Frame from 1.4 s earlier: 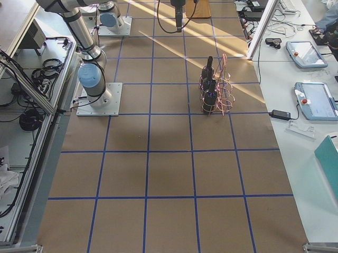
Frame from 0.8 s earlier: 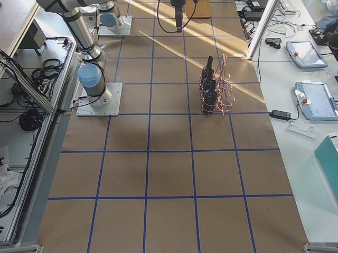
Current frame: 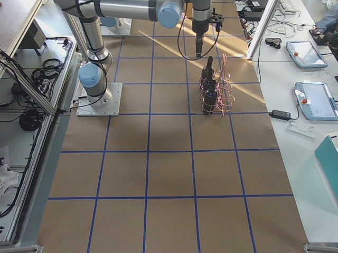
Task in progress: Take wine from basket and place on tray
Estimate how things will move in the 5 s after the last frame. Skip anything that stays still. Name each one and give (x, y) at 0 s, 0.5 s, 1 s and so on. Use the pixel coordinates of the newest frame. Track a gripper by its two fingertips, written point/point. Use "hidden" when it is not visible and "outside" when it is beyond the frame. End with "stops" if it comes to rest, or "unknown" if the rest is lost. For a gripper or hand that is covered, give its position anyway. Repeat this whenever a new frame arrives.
dark wine bottle: (209, 87) (209, 87) (209, 87) (206, 82) (200, 72) (194, 62) (182, 58) (185, 51) (189, 45) (187, 42) (184, 40)
robot's right gripper: (200, 46)/(199, 57) (209, 62)/(208, 73) (209, 67)/(208, 77) (210, 70)/(210, 74) (210, 53)/(209, 57) (196, 41)/(196, 45) (183, 39)/(183, 43) (185, 33)/(185, 36) (189, 28)/(189, 32) (187, 26)/(187, 29) (183, 24)/(183, 27)

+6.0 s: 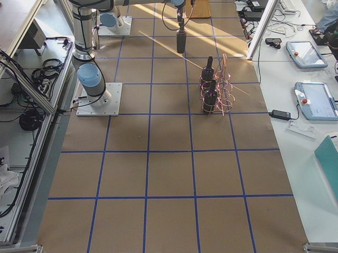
robot's left gripper: outside outside outside outside outside outside/(183, 3) (186, 12)/(185, 18) (186, 19)/(185, 26) (184, 23)/(183, 29) stops
robot's right gripper: (181, 24)/(181, 27) (181, 23)/(181, 27) (181, 10)/(180, 20) (185, 13)/(184, 23) (184, 23)/(182, 33) (178, 25)/(176, 36) (181, 26)/(180, 36) (185, 25)/(184, 35) (186, 25)/(184, 36) (189, 25)/(188, 35) (191, 24)/(191, 35)

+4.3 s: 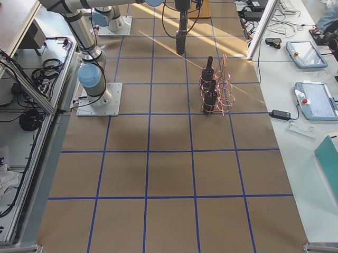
dark wine bottle: (181, 40) (181, 40) (182, 38) (185, 33) (189, 21) (194, 6) (198, 1) stops
robot's left gripper: (183, 24)/(182, 29) (183, 24)/(182, 28) (183, 26)/(182, 28) (185, 21)/(185, 24) (193, 5)/(193, 7) outside outside outside outside outside outside
robot's right gripper: (187, 25)/(186, 36) (191, 24)/(191, 35) (190, 24)/(191, 35) (190, 26)/(191, 36) (188, 28)/(189, 39) (191, 27)/(191, 37) (194, 26)/(195, 36) stops

